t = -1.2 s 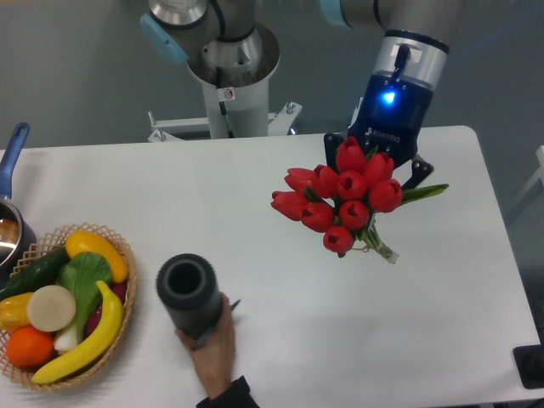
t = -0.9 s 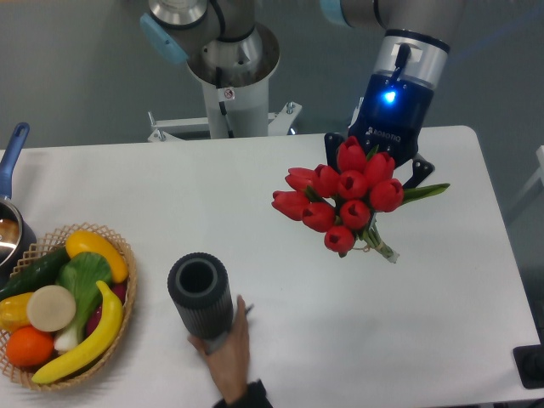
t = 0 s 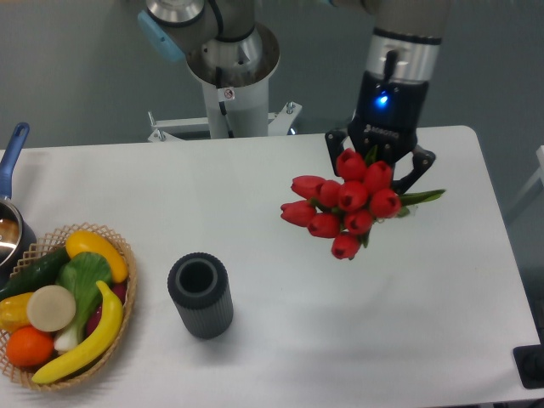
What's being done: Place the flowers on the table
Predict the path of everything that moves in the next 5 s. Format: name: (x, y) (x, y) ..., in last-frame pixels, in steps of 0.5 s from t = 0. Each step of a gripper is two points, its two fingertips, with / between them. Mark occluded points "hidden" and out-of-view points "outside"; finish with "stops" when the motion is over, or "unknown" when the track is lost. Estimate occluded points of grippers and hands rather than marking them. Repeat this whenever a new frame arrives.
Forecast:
red tulip bouquet: (350, 203) (320, 218) (299, 225) (293, 229) (292, 237) (291, 247) (290, 258) (289, 263) stops
gripper: (379, 214)/(354, 207) (349, 218)/(328, 209) (319, 223)/(304, 212) (307, 227)/(294, 215) (309, 235)/(297, 222) (314, 243)/(297, 225) (324, 248)/(295, 220) (339, 219)/(300, 190) (373, 170)/(338, 139) (403, 132)/(372, 97) (411, 118)/(382, 83)

